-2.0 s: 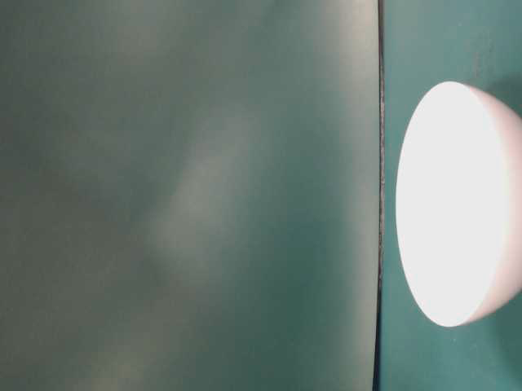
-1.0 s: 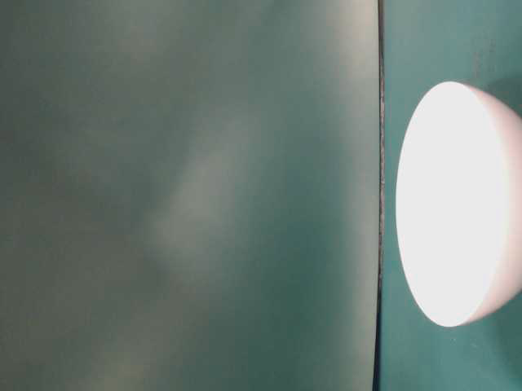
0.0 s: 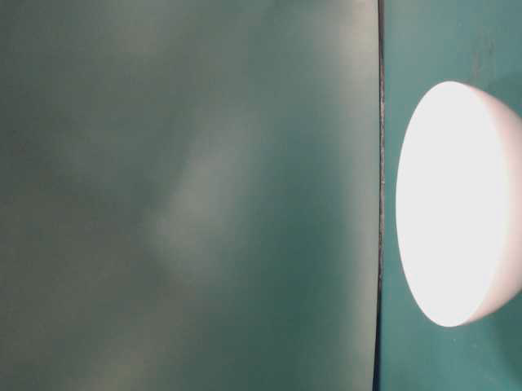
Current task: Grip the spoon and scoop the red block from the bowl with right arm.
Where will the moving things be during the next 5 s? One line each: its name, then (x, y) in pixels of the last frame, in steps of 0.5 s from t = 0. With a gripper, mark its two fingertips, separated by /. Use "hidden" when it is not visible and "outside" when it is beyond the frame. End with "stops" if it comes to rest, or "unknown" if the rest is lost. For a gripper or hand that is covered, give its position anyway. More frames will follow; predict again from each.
red plastic spoon: hidden hidden hidden hidden hidden hidden hidden (255, 92) (225, 153) (343, 114) (400, 109)
black robot gripper: outside outside outside outside outside outside outside (248, 4)/(267, 1) (203, 87)/(224, 81) (309, 68)/(315, 55) (351, 71)/(355, 58)

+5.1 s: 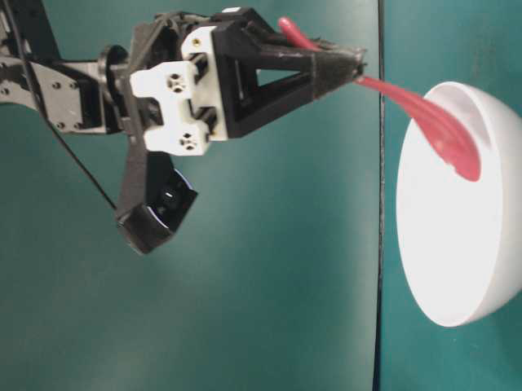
red plastic spoon: (411, 108) (434, 123) (426, 101) (423, 113) (420, 124) hidden hidden hidden hidden hidden hidden
black robot gripper: (359, 72)/(363, 59) (390, 89)/(392, 74) (383, 72)/(385, 57) (383, 74)/(384, 60) (382, 77)/(384, 63) outside outside outside outside outside outside

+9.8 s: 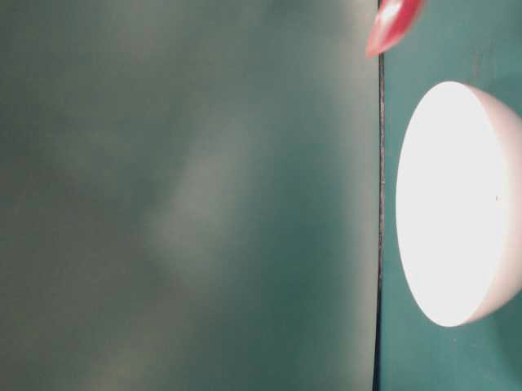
red plastic spoon: (401, 4) (254, 82) (308, 154) (390, 123) (426, 108) (447, 128) (446, 191) (439, 222) (443, 211) (432, 206) (361, 189)
small red block: (506, 199) (506, 199) (506, 199) (506, 199) (506, 199) (502, 209) (484, 261) (470, 291) (476, 280) (454, 270) (369, 248)
white bowl: (462, 204) (462, 204) (462, 204) (462, 204) (462, 204) (462, 204) (462, 206) (461, 218) (459, 219) (459, 208) (459, 205)
black robot gripper: outside (239, 4)/(255, 6) (273, 86)/(289, 79) (338, 82)/(345, 73) (368, 74)/(371, 65) (399, 97)/(400, 88) (401, 160)/(403, 152) (395, 186)/(398, 178) (410, 173)/(413, 165) (404, 159)/(408, 151) (344, 136)/(352, 129)

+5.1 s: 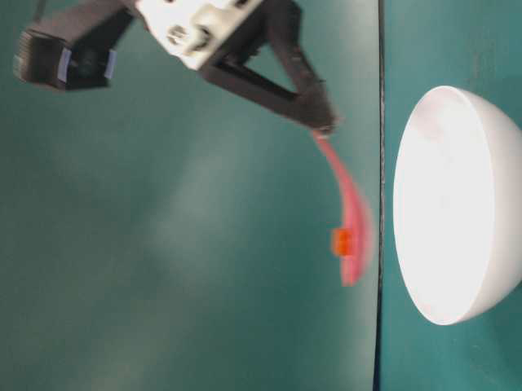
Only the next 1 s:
red plastic spoon: (339, 184) (216, 173) (174, 166)
small red block: (343, 242) (213, 234) (173, 223)
black robot gripper: (325, 130)/(334, 123) (206, 116)/(221, 110) (160, 103)/(178, 99)

